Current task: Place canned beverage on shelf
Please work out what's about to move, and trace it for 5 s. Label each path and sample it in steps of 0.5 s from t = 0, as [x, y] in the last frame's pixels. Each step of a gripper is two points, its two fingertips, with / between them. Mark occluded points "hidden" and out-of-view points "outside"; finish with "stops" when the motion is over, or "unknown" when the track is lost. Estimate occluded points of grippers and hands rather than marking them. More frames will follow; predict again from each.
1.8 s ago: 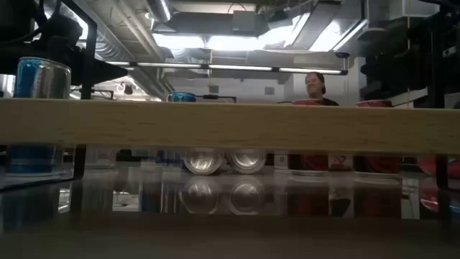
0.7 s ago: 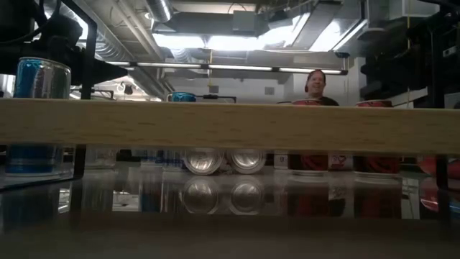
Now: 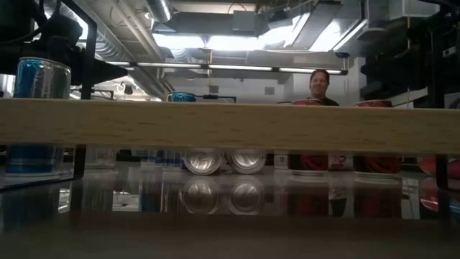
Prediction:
left gripper: [128, 73]/[126, 70] [129, 68]/[127, 63] [129, 68]/[129, 62] [128, 70]/[129, 58] [127, 72]/[129, 54] [129, 65]/[134, 47] [131, 55]/[139, 38] [156, 58]/[170, 47] [162, 71]/[177, 65] [154, 92]/[169, 89] [147, 108]/[164, 107]

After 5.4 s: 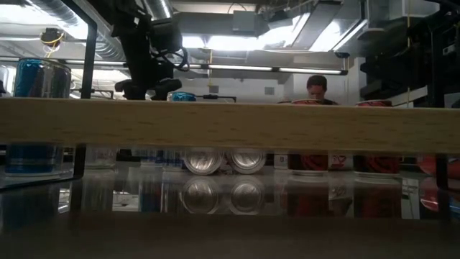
blue and silver Red Bull can: [152, 134] [153, 134] [157, 129] [166, 110] [176, 69] [186, 28] [164, 32] [134, 47] [115, 62] [110, 68] [110, 68]
left gripper: [141, 117]/[162, 117] [143, 116]/[163, 116] [148, 112]/[164, 112] [158, 100]/[167, 99] outside outside outside [129, 14]/[134, 0] [120, 22]/[126, 6] [114, 28]/[121, 10] [114, 28]/[121, 10]

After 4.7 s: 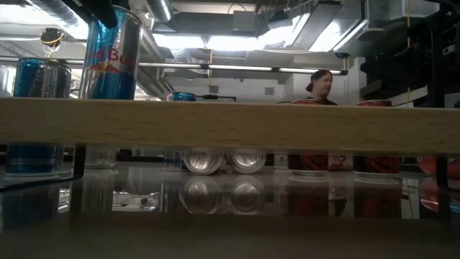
left gripper: [114, 28]/[121, 10] [114, 28]/[121, 10] [114, 28]/[121, 10] [108, 27]/[117, 8] [104, 27]/[115, 7] outside outside outside [30, 50]/[57, 64] [28, 75]/[57, 83] [35, 79]/[55, 85]

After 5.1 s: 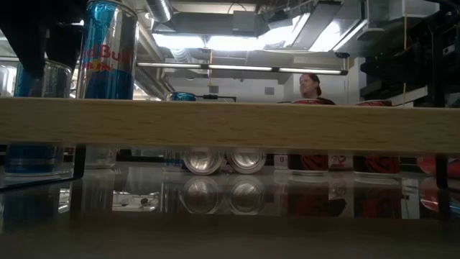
blue and silver Red Bull can: [39, 117] [39, 117] [32, 99] [81, 28] [152, 3] [175, 0] hidden [6, 0] [8, 4] [6, 17] [0, 35]
left gripper: [36, 79]/[55, 86] [37, 79]/[53, 86] [32, 57]/[49, 63] outside outside outside outside outside outside outside outside

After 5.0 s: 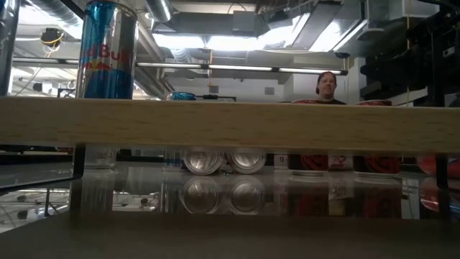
left gripper: outside outside outside outside outside outside outside [223, 26]/[205, 48] [212, 63]/[195, 73] [198, 88]/[183, 91] [195, 99]/[178, 101]

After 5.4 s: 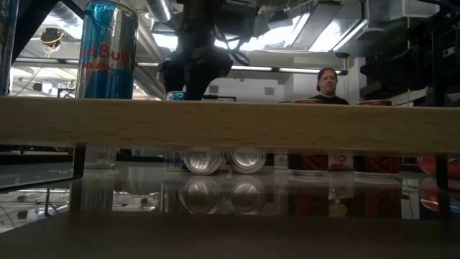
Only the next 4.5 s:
blue and silver Red Bull can: [179, 132] [179, 132] [179, 132] [179, 132] [184, 124] [196, 85] [196, 32] [153, 2] [121, 10] [90, 18]
silver-ended soda can: [203, 155] [203, 155] [203, 155] [203, 155] [209, 155] [225, 155] [228, 155] [219, 155] stops
silver-ended soda can: [246, 155] [246, 155] [246, 155] [246, 155] [251, 155] [264, 155] [270, 155] stops
left gripper: [193, 107]/[175, 108] [194, 107]/[173, 108] [194, 107]/[172, 108] [193, 107]/[173, 108] [193, 102]/[179, 102] [202, 78]/[187, 76] outside outside outside outside

